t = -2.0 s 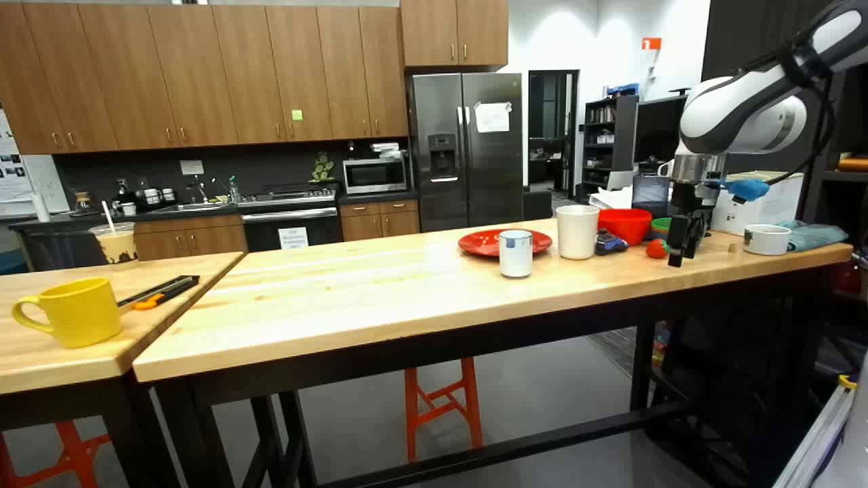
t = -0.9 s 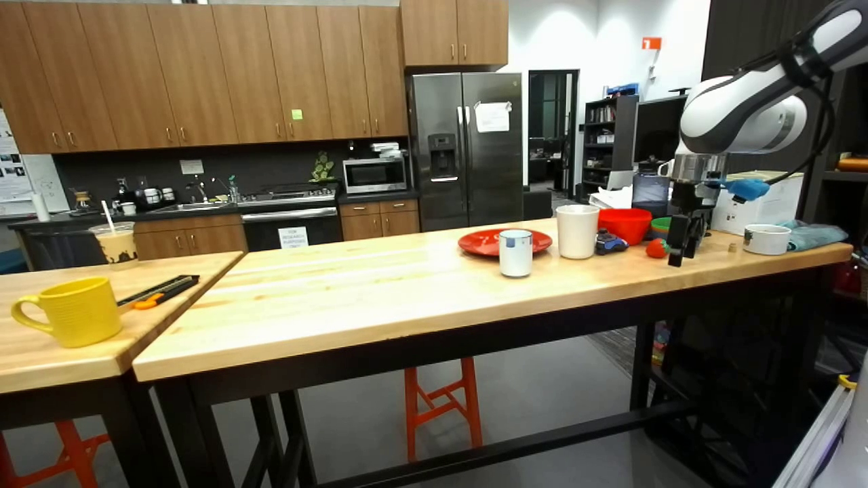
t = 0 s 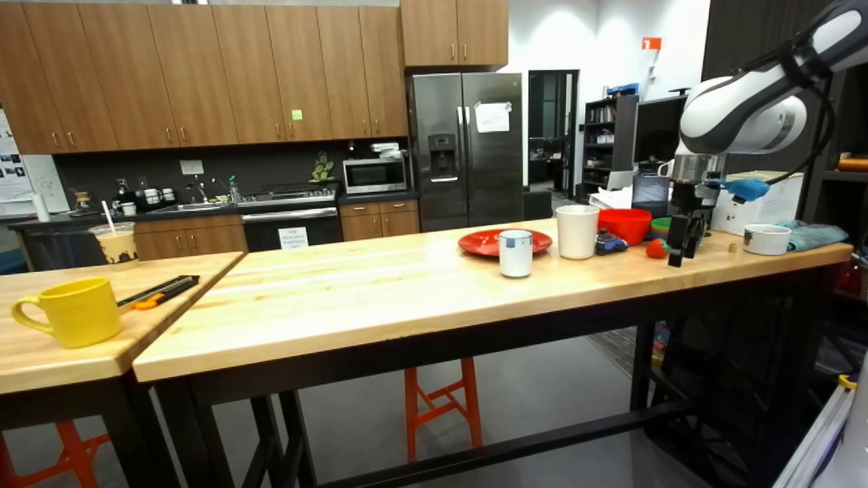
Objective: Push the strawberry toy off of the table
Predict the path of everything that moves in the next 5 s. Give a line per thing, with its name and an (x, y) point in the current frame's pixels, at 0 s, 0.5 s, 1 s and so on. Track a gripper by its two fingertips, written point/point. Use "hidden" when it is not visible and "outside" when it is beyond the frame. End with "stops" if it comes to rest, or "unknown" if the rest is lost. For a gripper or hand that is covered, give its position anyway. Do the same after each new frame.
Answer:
gripper: (687, 259)/(675, 267) (684, 258)/(672, 267) (685, 261)/(673, 269) (709, 304)/(698, 310) (693, 280)/(683, 286) (673, 241)/(663, 248) (670, 250)/(664, 254) (675, 285)/(675, 285) (671, 290)/(671, 291) (664, 274)/(664, 274) (647, 245)/(647, 245)

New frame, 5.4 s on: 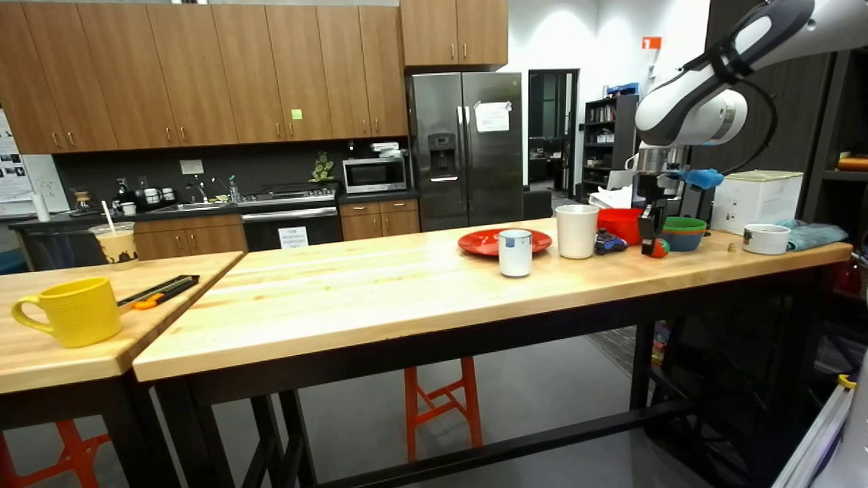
gripper: (648, 256)/(647, 256) (643, 265)/(643, 265) (638, 264)/(638, 264) (633, 262)/(633, 262) (633, 255)/(633, 255) (645, 244)/(645, 244) (650, 244)/(650, 244) (663, 244)/(663, 244) (668, 243)/(668, 244) (666, 248)/(666, 248) (662, 259)/(662, 259)

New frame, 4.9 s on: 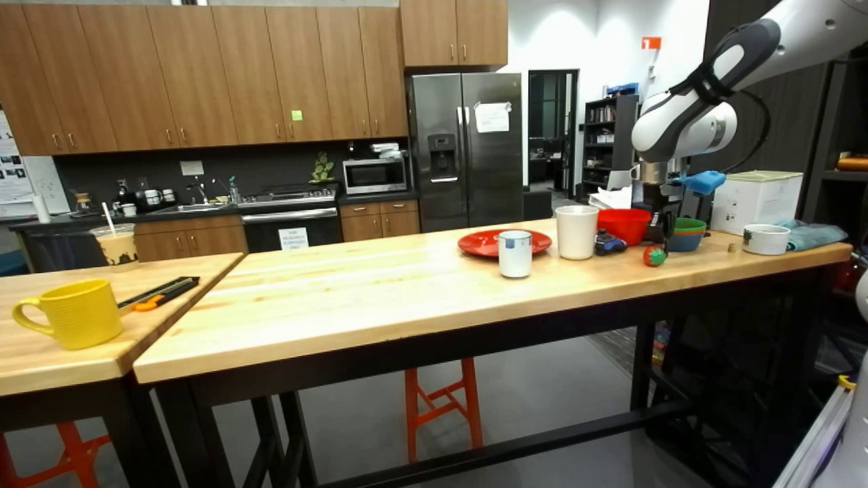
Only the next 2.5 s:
red strawberry toy: (654, 256) (652, 257) (647, 260) (635, 268) (625, 275) hidden
gripper: (663, 258)/(662, 258) (661, 260)/(661, 260) (659, 262)/(659, 262) (649, 268)/(649, 268) stops

